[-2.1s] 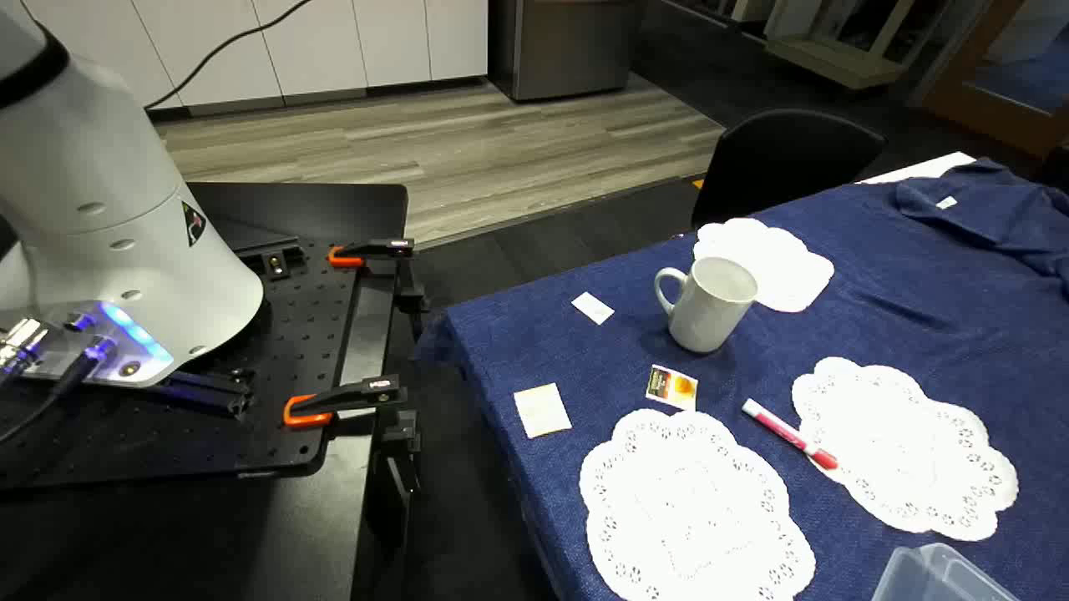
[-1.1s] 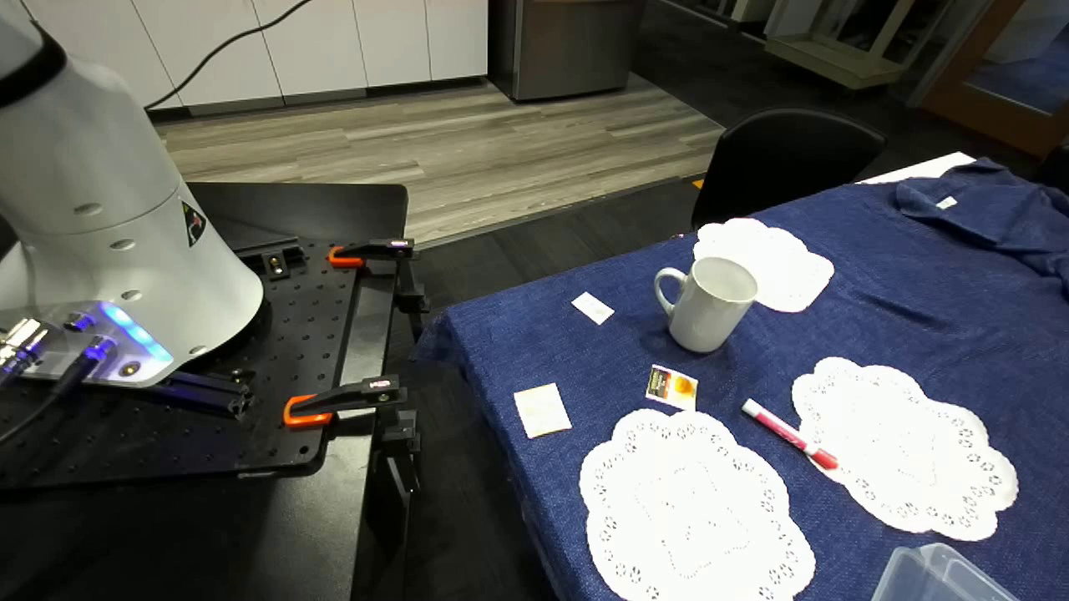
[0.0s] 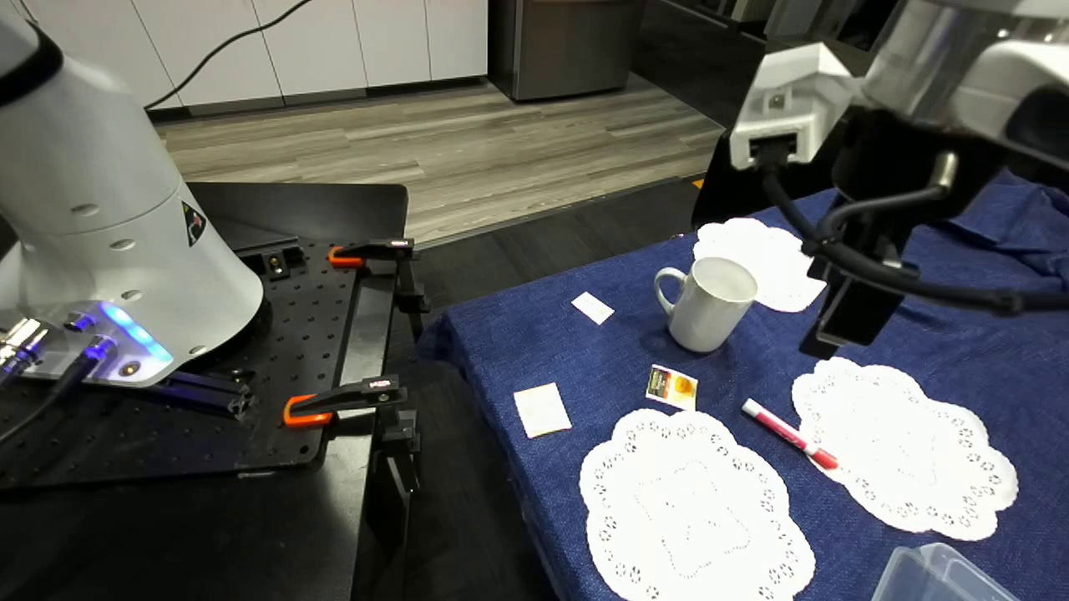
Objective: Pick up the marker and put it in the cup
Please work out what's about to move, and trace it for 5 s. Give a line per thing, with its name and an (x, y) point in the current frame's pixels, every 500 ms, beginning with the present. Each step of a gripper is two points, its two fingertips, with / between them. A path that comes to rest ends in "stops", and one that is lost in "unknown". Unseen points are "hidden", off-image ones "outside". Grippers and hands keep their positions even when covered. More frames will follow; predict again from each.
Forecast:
red marker: (790, 434) (790, 434) (790, 434) (790, 434) (790, 434) (790, 434) (790, 435) (795, 427) (813, 395) (824, 357) (817, 330)
gripper: (820, 350)/(821, 280) (816, 361)/(817, 293) (801, 371)/(806, 307) (786, 410)/(795, 351) (777, 434)/(794, 381) (777, 456)/(797, 410) (782, 453)/(791, 432) (791, 442)/(795, 432) (814, 405)/(816, 394) (833, 363)/(831, 351) (826, 316)/(820, 303)

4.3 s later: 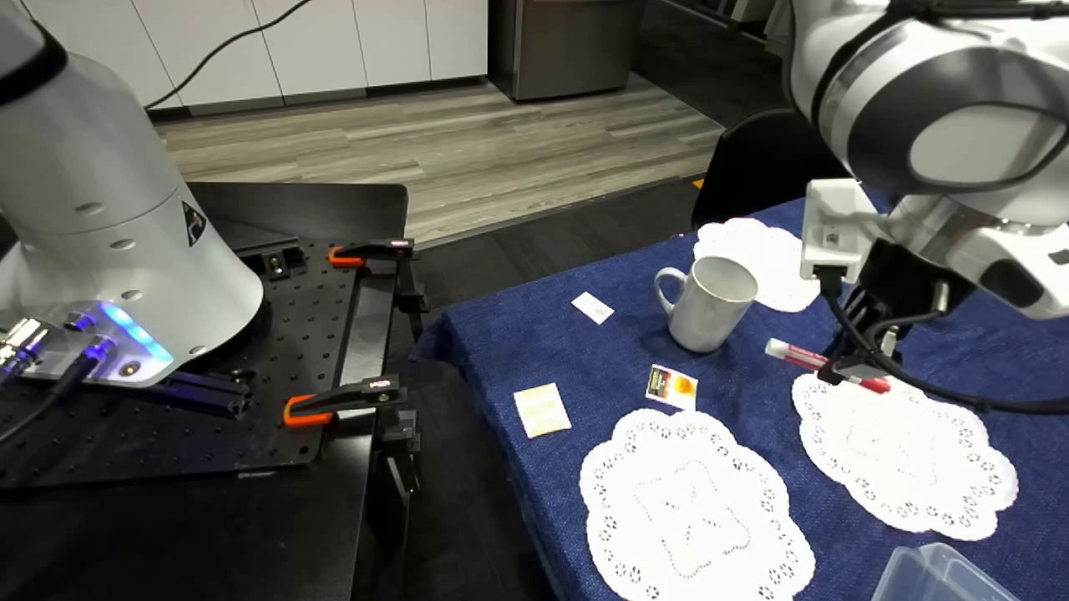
red marker: (827, 366) (820, 339) (812, 312) (807, 285) (807, 259) (801, 235) (783, 214) (765, 193) (766, 190) stops
gripper: (829, 378)/(828, 366) (831, 330)/(827, 317) (814, 306)/(808, 294) (810, 299)/(804, 286) (810, 276)/(802, 261) (809, 244)/(799, 230) (775, 204)/(765, 190) (765, 200)/(756, 187) (762, 198)/(753, 185) (760, 178)/(750, 167) (784, 182)/(772, 174)

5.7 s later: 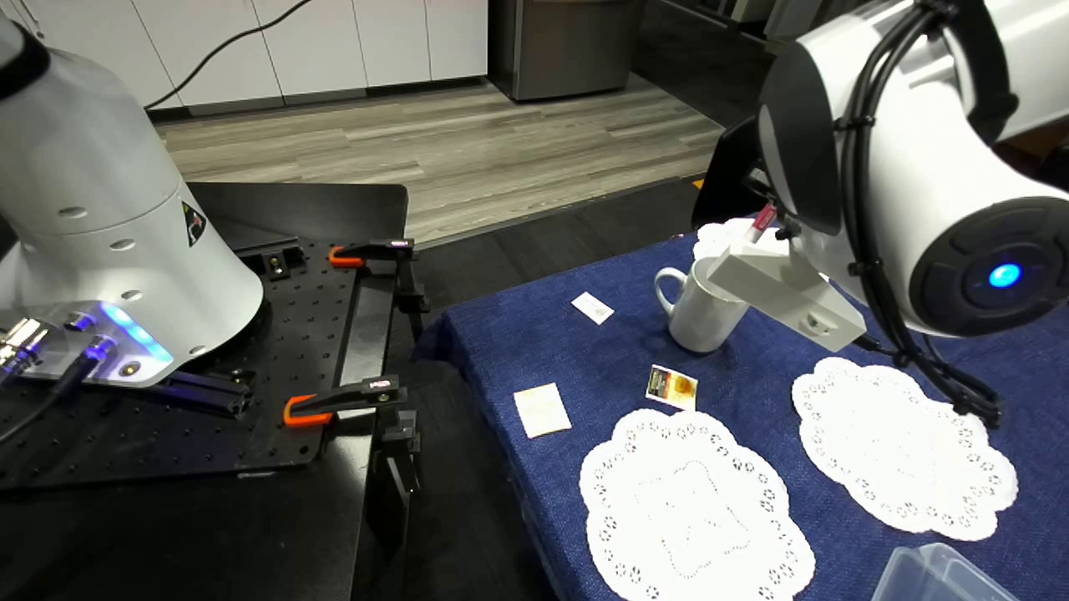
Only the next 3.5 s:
gripper: (786, 201)/(772, 194) (784, 209)/(770, 202) (773, 214)/(759, 208) (758, 229)/(745, 222) (749, 241)/(736, 234) (763, 257)/(717, 233) (778, 253)/(715, 226) (803, 209)/(732, 184)

